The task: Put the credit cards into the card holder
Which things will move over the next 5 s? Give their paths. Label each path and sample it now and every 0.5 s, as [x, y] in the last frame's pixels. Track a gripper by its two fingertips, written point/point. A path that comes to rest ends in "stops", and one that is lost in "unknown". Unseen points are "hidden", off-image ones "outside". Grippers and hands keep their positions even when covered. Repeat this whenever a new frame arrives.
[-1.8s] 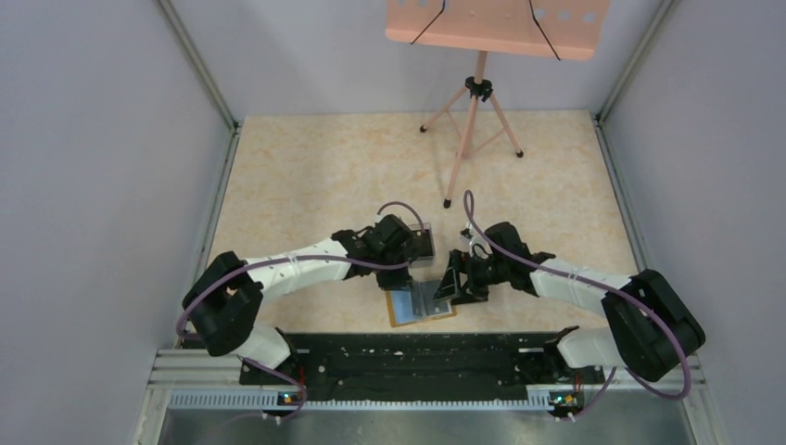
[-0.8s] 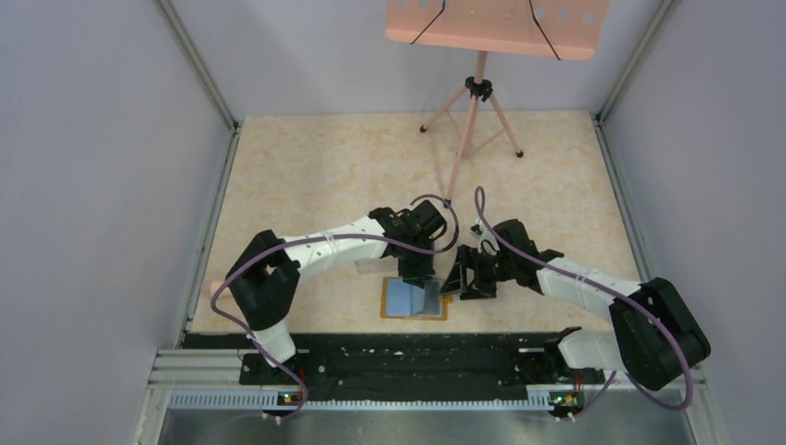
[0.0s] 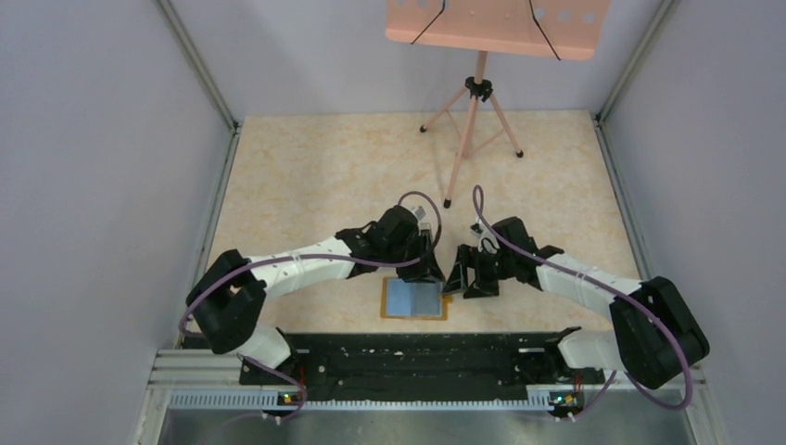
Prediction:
robot's left gripper: [435, 279]/[443, 277] [398, 244]/[404, 239] [400, 245]/[406, 241] [397, 249]/[401, 247] [404, 248]/[408, 246] stops
robot's right gripper: [443, 291]/[463, 295] [435, 251]/[455, 256] [431, 244]/[441, 247] [424, 253]/[428, 254] stops

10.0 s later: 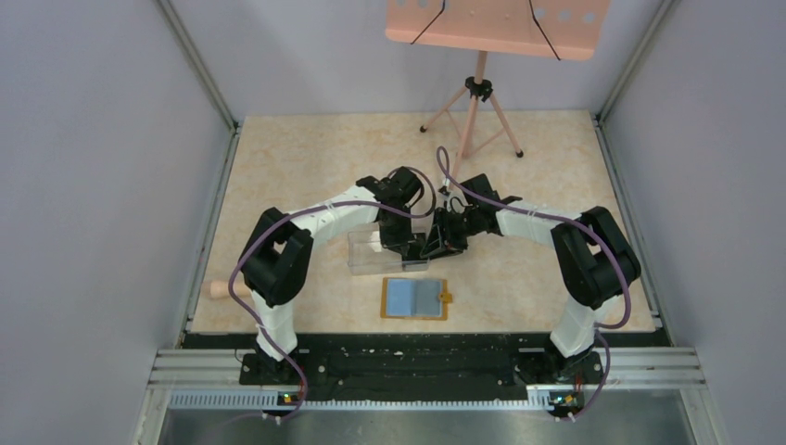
black credit card: [414, 247] [414, 247] [414, 247] [414, 246] [410, 240] [404, 237] [425, 255] [429, 261] [431, 268] [435, 284] [439, 293]
robot's left gripper: [406, 253]/[406, 253] [406, 252]/[406, 252] [407, 249]/[407, 249] [415, 243]/[418, 243] [418, 243]/[418, 243] [399, 238]/[399, 238] [421, 257]/[421, 257] [426, 262]/[426, 262] [422, 267]/[426, 265] [377, 299]/[384, 297] [381, 304]/[386, 303]
robot's right gripper: [421, 256]/[428, 257] [421, 256]/[428, 257] [421, 256]/[428, 257] [421, 256]/[428, 257] [419, 250]/[432, 253] [429, 229]/[444, 230] [433, 253]/[436, 255] [436, 258]/[436, 259] [437, 263]/[437, 263] [441, 279]/[441, 279] [442, 293]/[442, 293]

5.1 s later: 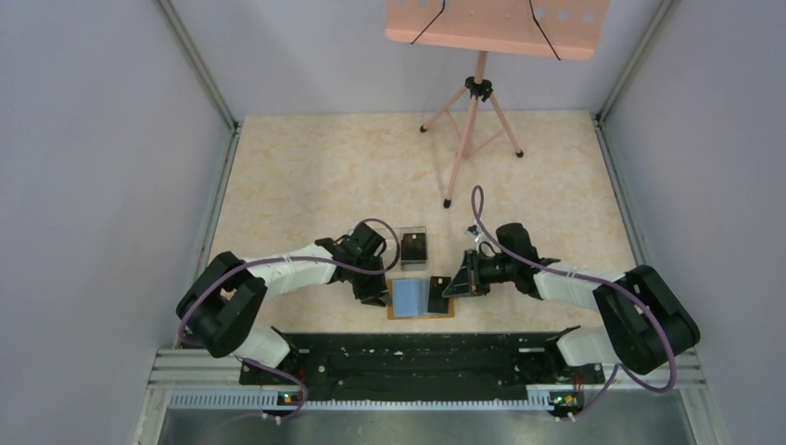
black credit card: [440, 294] [441, 291] [441, 287] [441, 287] [439, 295] [437, 297] [436, 298] [434, 299] [425, 300] stops
robot's left gripper: [386, 304]/[390, 302] [398, 303]/[399, 303] stops
robot's right gripper: [443, 294]/[443, 294] [444, 290]/[444, 290] [446, 287]/[446, 287] [444, 284]/[444, 284] [443, 296]/[443, 296] [438, 297]/[438, 297] [433, 297]/[439, 299] [433, 294]/[446, 296] [422, 300]/[431, 301] stops

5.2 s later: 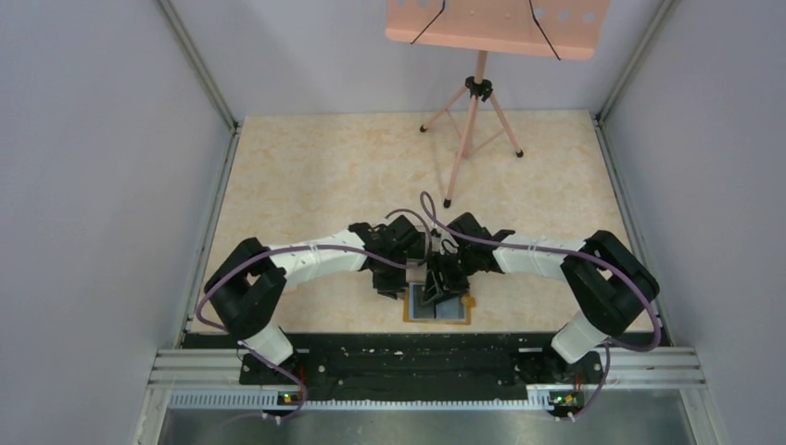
orange card holder with blue sleeves: [437, 302] [444, 301] [445, 302] [445, 303] [446, 305] [447, 306] [446, 306] [431, 309] [411, 311] stops
black credit card: [425, 302] [431, 301] [431, 302] [431, 303] [431, 303] [431, 302] [430, 303] [416, 308] [395, 307] stops
robot's left gripper: [397, 297]/[402, 297] [401, 303]/[407, 301] [409, 300]/[415, 297] [410, 296]/[420, 292] [418, 287]/[426, 284] [434, 292]/[441, 289] [420, 294]/[420, 294] [401, 297]/[401, 297] [392, 292]/[392, 292] stops
robot's right gripper: [423, 302]/[435, 301] [432, 300]/[443, 299] [442, 303]/[445, 302] [442, 304]/[442, 304] [440, 306]/[440, 306] [437, 308]/[437, 308] [440, 305]/[440, 305] [452, 299]/[453, 299] [454, 297]/[455, 296] [422, 299]/[422, 299] [431, 310]/[431, 310]

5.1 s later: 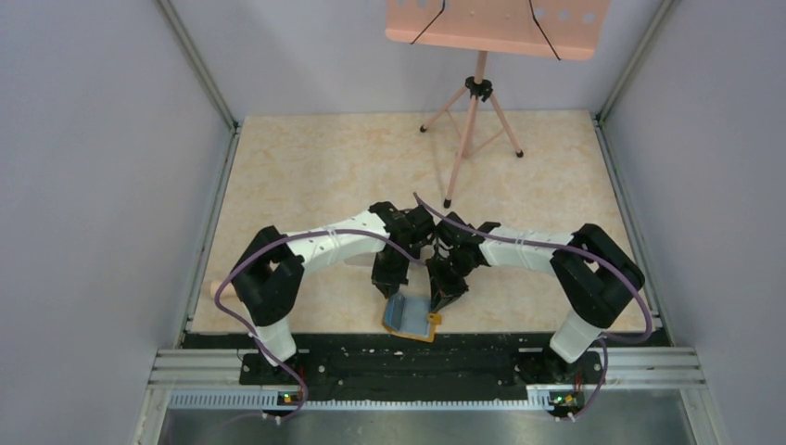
robot's left gripper: [389, 297]/[389, 297] [389, 294]/[389, 294] [388, 291]/[388, 291] [387, 291]/[387, 291] [389, 292]/[389, 292] [397, 294]/[404, 295] [428, 308]/[438, 308] [435, 302]/[445, 301] [416, 301]/[416, 301] [414, 314]/[414, 314] [416, 315]/[416, 315]
robot's right gripper: [432, 311]/[432, 311] [445, 316]/[445, 316] [446, 319]/[459, 317] [450, 316]/[467, 313] [443, 312]/[451, 312] [447, 312]/[447, 311] [450, 313]/[450, 313] [447, 311]/[447, 311] [446, 312]/[447, 312] [446, 312]/[446, 312] [431, 307]/[439, 308]

